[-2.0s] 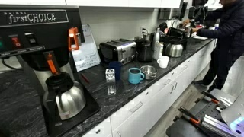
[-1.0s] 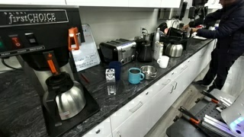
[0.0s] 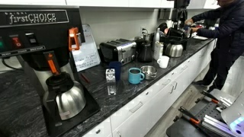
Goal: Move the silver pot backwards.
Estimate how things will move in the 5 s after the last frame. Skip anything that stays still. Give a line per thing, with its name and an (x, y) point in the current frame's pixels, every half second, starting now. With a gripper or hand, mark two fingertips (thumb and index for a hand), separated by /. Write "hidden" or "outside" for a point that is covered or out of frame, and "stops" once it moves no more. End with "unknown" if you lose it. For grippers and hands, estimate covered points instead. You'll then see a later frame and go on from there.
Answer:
human hand on the left: (188, 24)/(185, 24) (188, 28)/(186, 27) (192, 23)/(189, 23) (183, 28)/(181, 27) (181, 29)/(179, 29) (185, 33)/(183, 32) outside outside outside outside outside
human hand on the right: (192, 28)/(190, 30) (192, 28)/(190, 30) (193, 29)/(191, 30) (185, 29)/(183, 30) (184, 30)/(181, 30) (192, 34)/(190, 35) (194, 35)/(192, 37) stops
gripper: (182, 27)/(176, 29) (182, 27)/(176, 29) (172, 30)/(167, 31) (160, 42)/(155, 45) (160, 42)/(155, 45) (160, 51)/(155, 55) (158, 62)/(152, 65) (158, 62)/(152, 66) (158, 65)/(152, 68) (155, 68)/(147, 71) (152, 70)/(146, 72)

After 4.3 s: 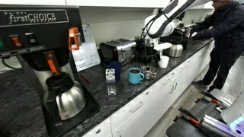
small silver pot: (148, 72) (146, 72) (144, 72) (141, 72) (143, 70) (142, 64) (135, 58) (127, 53) (121, 49) (121, 49) (113, 49)
human hand on the right: (193, 36)/(191, 38) (194, 36)/(192, 38) (195, 36)/(193, 37) (196, 35)/(193, 37) (195, 28)/(192, 29) (196, 29)/(193, 30) (199, 26)/(195, 27) (202, 22)/(198, 24) (205, 18)/(200, 21) (207, 17)/(203, 21) (212, 17)/(207, 19)
gripper: (156, 67)/(149, 70) (153, 69)/(146, 72) (149, 71)/(147, 72) (148, 71)/(148, 71) (150, 69)/(149, 69) (149, 63)/(149, 63) (145, 56)/(144, 56) (135, 49)/(135, 49) (130, 51)/(129, 51) (130, 51)/(129, 51) (123, 49)/(122, 49)

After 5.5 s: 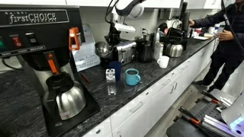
small silver pot: (103, 49) (96, 53) (93, 60) (95, 66) (97, 72) stops
human hand on the left: (190, 21)/(188, 24) (185, 27)/(182, 28) (185, 29)/(183, 30) outside outside outside (181, 25)/(179, 24) outside outside outside outside
human hand on the right: (223, 31)/(215, 34) (229, 39)/(223, 42) (226, 38)/(219, 41) (225, 38)/(219, 41) (224, 39)/(218, 41) (222, 39)/(216, 42) (224, 40)/(218, 43) (223, 40)/(217, 43) (218, 31)/(213, 33) outside outside
gripper: (111, 50)/(111, 50) (104, 54)/(103, 54) (101, 60)/(100, 60) (101, 68)/(101, 68) (105, 70)/(104, 70) (106, 66)/(100, 67) (106, 57)/(97, 58) (107, 57)/(98, 58) (108, 57)/(99, 58) (114, 59)/(104, 59) (122, 56)/(112, 55)

